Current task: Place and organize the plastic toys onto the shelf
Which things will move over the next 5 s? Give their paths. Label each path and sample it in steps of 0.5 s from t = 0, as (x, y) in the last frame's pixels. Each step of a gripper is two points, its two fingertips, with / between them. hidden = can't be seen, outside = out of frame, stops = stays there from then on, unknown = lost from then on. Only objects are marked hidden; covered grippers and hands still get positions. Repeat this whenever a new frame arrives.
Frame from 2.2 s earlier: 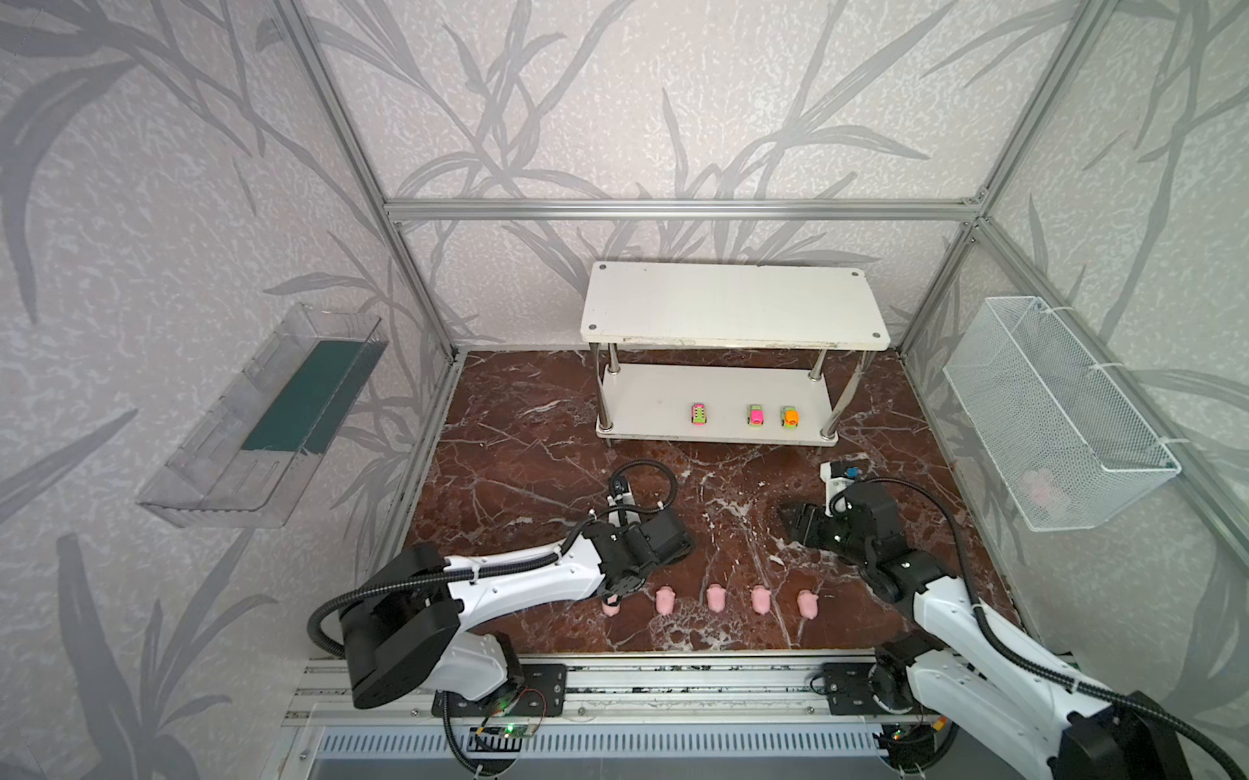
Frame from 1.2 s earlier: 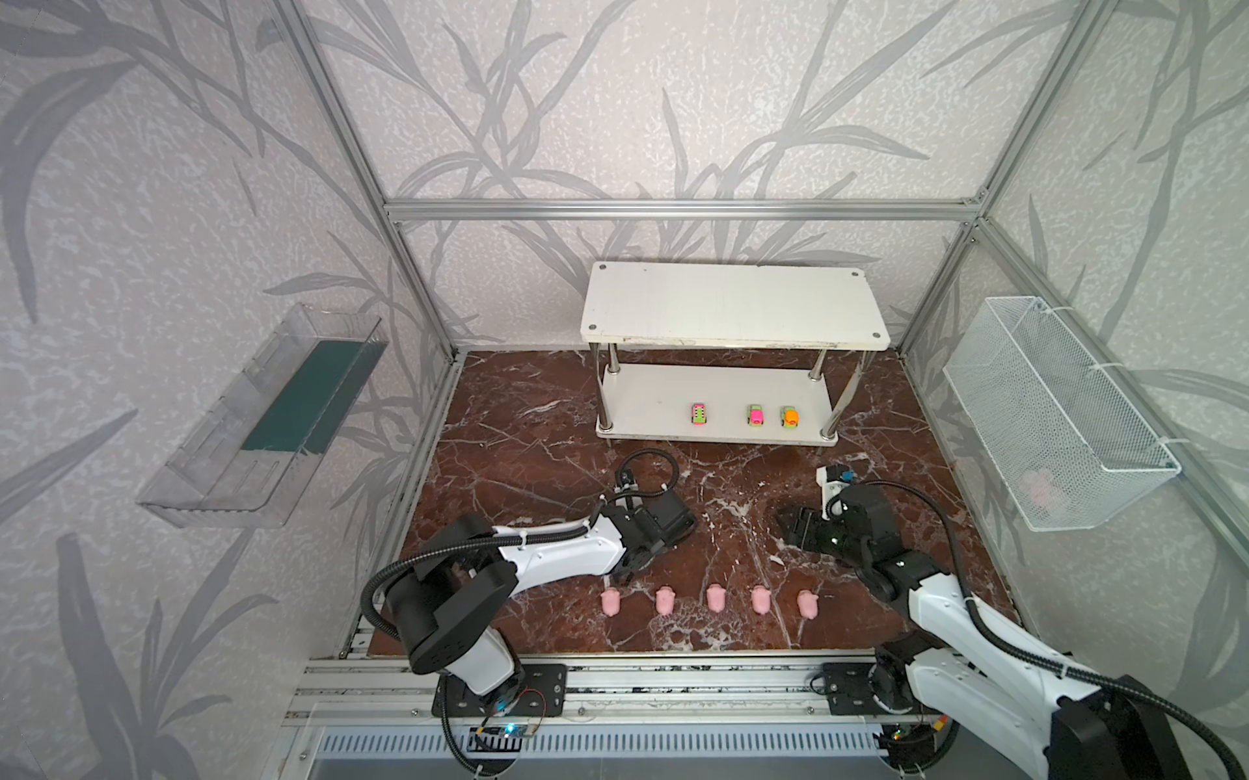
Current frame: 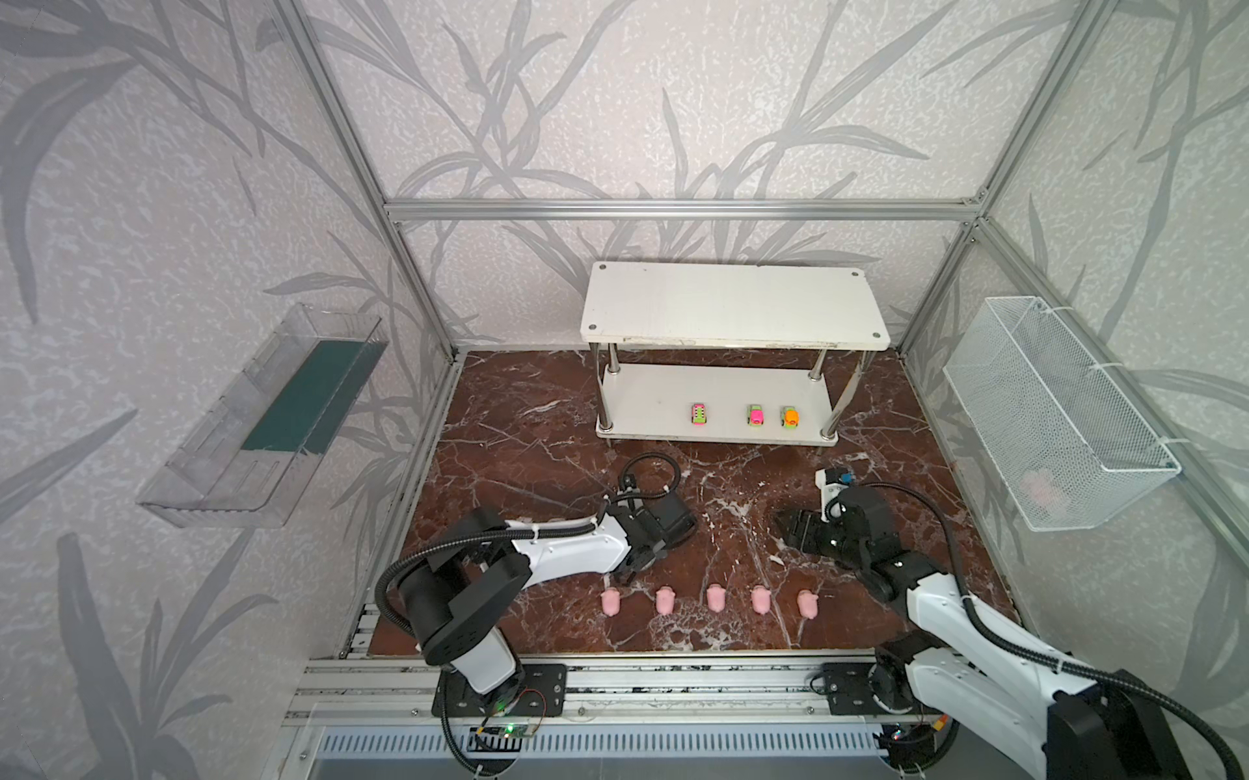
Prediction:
robot's left gripper: (629, 539)/(642, 536) (635, 524)/(645, 523) (638, 458)/(647, 457) (646, 430)/(654, 431) (652, 421)/(660, 422) (648, 413)/(656, 413) (644, 409)/(657, 410) (637, 404)/(659, 406) (634, 408)/(659, 411) (638, 407)/(664, 409) (645, 427)/(672, 430)

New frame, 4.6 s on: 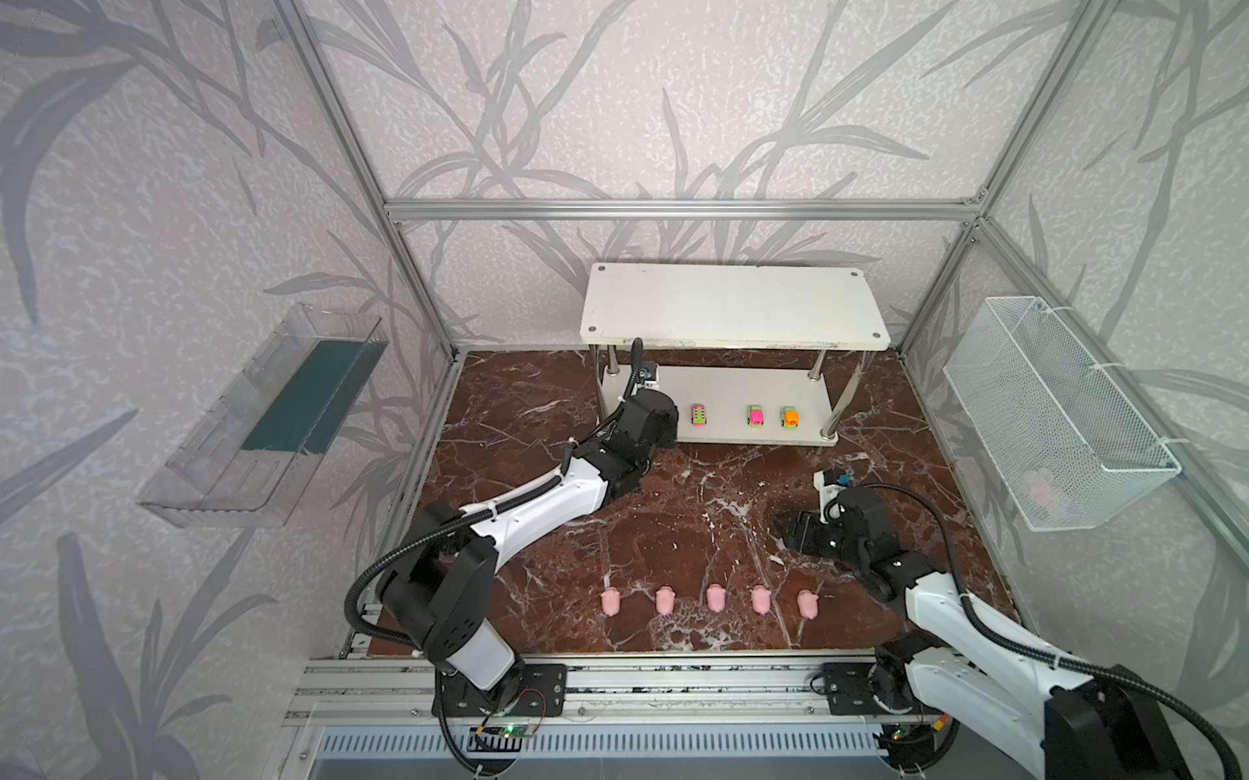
robot's left gripper: (643, 404)/(670, 406) (636, 425)/(664, 428) (624, 436)/(652, 438) (619, 436)/(646, 437) (625, 441)/(652, 442) (626, 440)/(652, 441) (623, 439)/(649, 440) (628, 441)/(654, 441) stops
robot's right gripper: (775, 519)/(799, 524) (793, 543)/(820, 548) (796, 602)/(826, 604) (793, 598)/(820, 600) (797, 601)/(821, 604) (802, 602)/(816, 603) (787, 505)/(802, 505) (834, 342)/(851, 344) (830, 300)/(846, 301) (831, 310)/(847, 311) (824, 312)/(844, 313)

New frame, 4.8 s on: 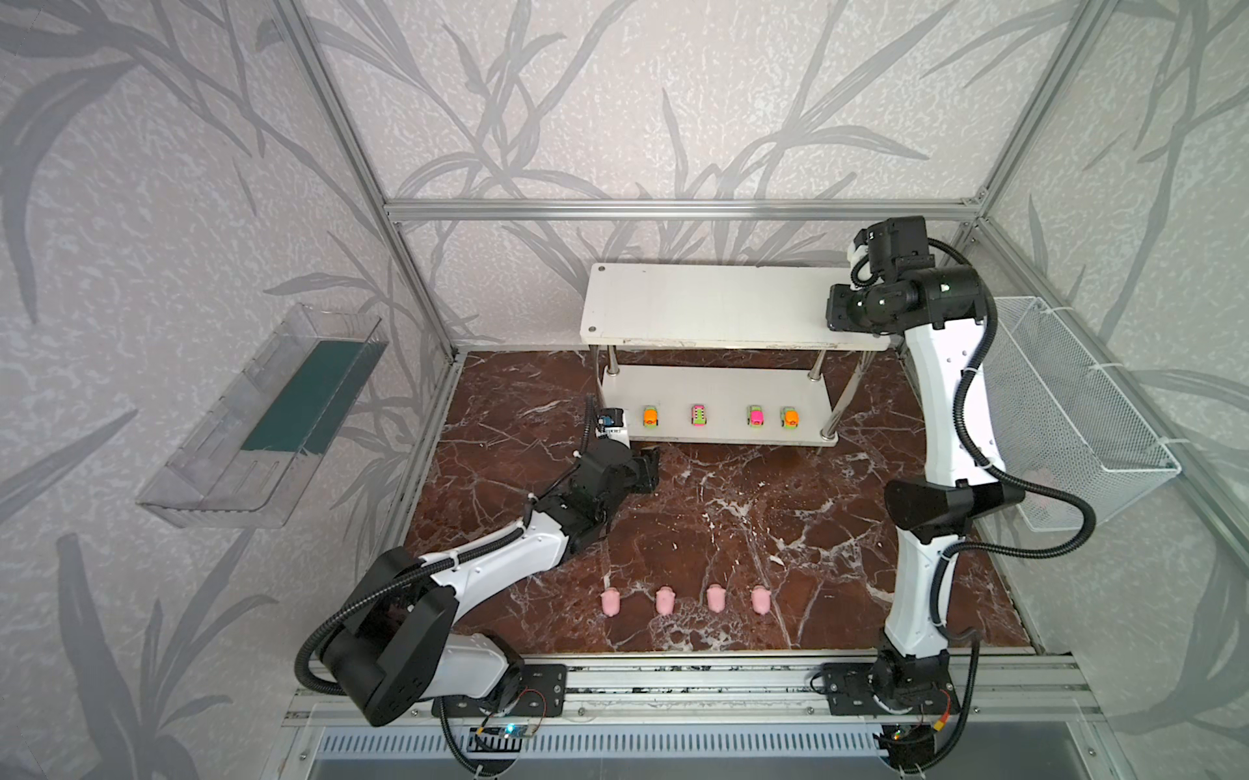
robot's right gripper: (826, 313)/(842, 314) (820, 308)/(850, 310) (853, 282)/(892, 284) (792, 450)/(826, 438) (760, 568)/(793, 559) (747, 595)/(780, 590) (747, 601)/(773, 597) (754, 601)/(768, 599) (767, 517)/(782, 515) (780, 352)/(798, 351) (784, 313)/(801, 313)

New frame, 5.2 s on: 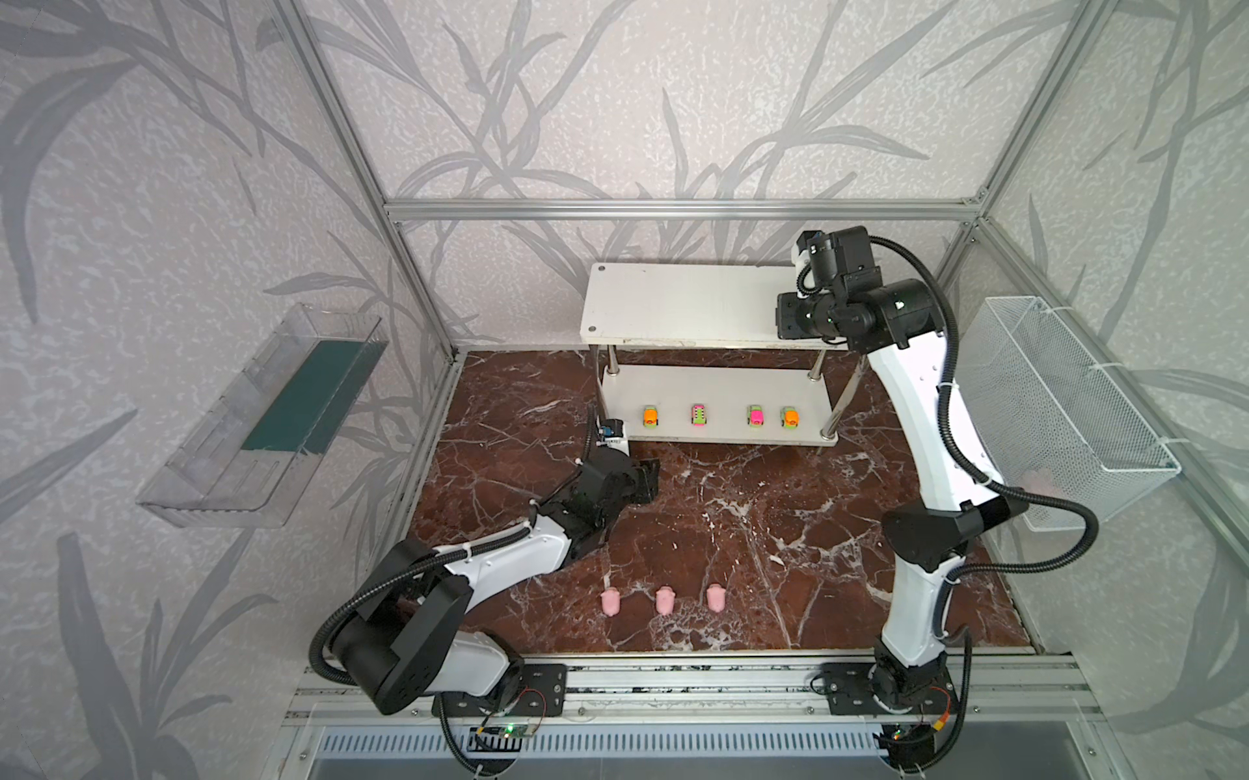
pink toy pig: (716, 599) (716, 599) (716, 599) (716, 599) (716, 599) (716, 599) hidden hidden hidden hidden (757, 312)
robot's right gripper: (778, 315)/(794, 314) (785, 316)/(802, 316) (781, 309)/(803, 309) (783, 293)/(818, 292) (792, 380)/(830, 363) (761, 559)/(792, 545) (717, 603)/(750, 587) (703, 609)/(732, 595) (710, 604)/(722, 598) (713, 556)/(725, 551) (749, 348)/(764, 345)

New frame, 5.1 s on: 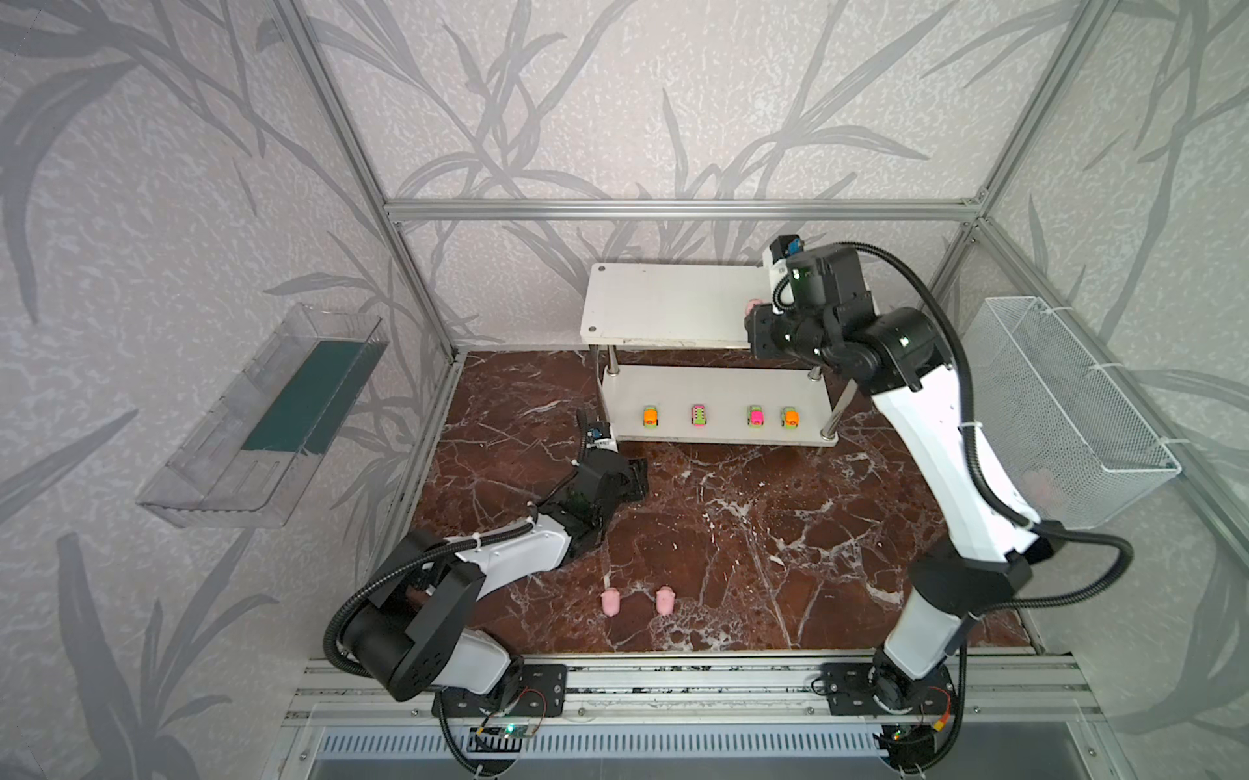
robot's left gripper: (622, 463)/(645, 460) (626, 469)/(649, 466) (626, 471)/(649, 468) (626, 473)/(649, 470) (627, 473)/(649, 471) (626, 473)/(648, 470) (625, 473)/(648, 470) (621, 474)/(644, 471) (597, 501)/(622, 499) (602, 567)/(633, 568) (596, 593)/(629, 592)
robot's right gripper: (745, 320)/(760, 318) (744, 320)/(759, 318) (751, 317)/(765, 316) (743, 318)/(757, 316) (741, 314)/(753, 313) (733, 313)/(752, 313) (728, 309)/(757, 308) (758, 284)/(792, 276) (778, 484)/(803, 465) (755, 547)/(777, 537) (748, 547)/(770, 539)

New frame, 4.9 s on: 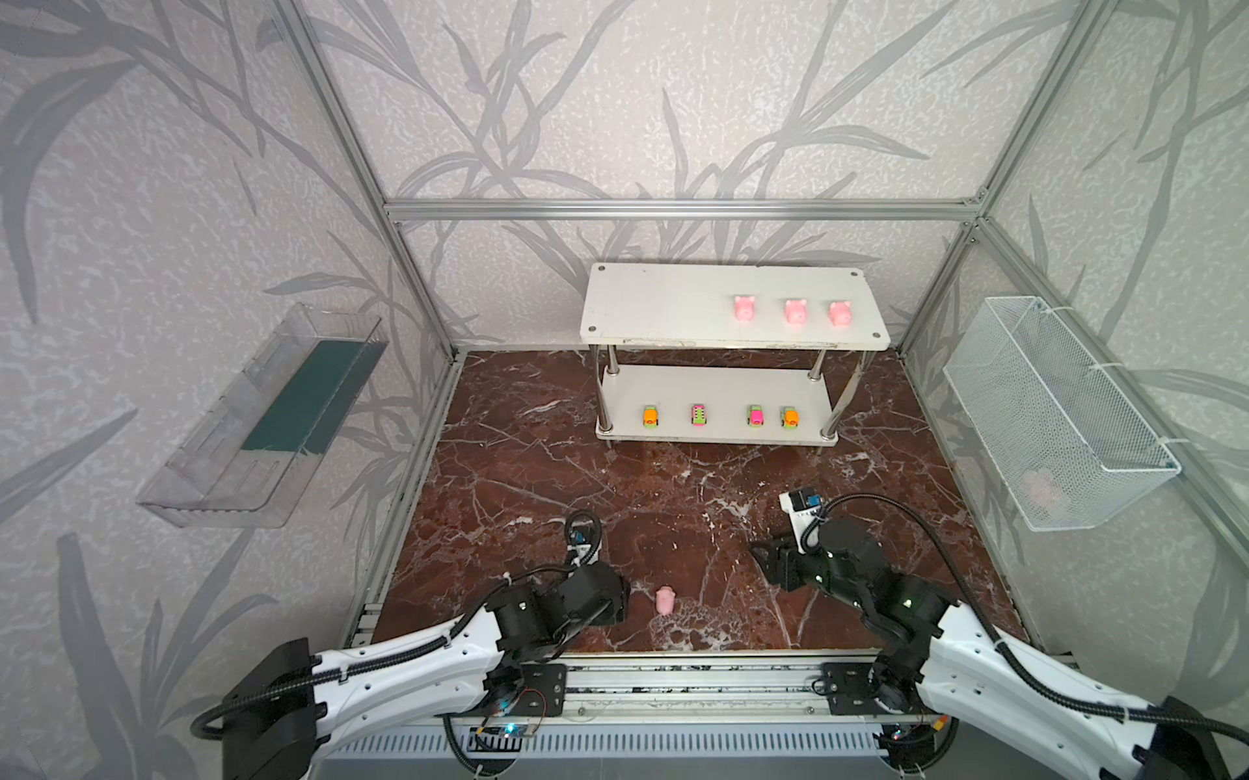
robot's left gripper: (596, 590)/(629, 589) (596, 599)/(624, 597) (604, 600)/(626, 600) (607, 600)/(622, 600) (605, 489)/(620, 488) (657, 343)/(674, 345) (673, 323)/(689, 325) (680, 307)/(697, 308) (682, 309)/(700, 310) stops
robot's right gripper: (749, 547)/(771, 538) (742, 548)/(764, 540) (744, 551)/(767, 545) (746, 554)/(768, 548) (745, 553)/(767, 548) (742, 557)/(763, 551) (732, 554)/(753, 548) (719, 548)/(738, 543) (731, 549)/(751, 543) stops

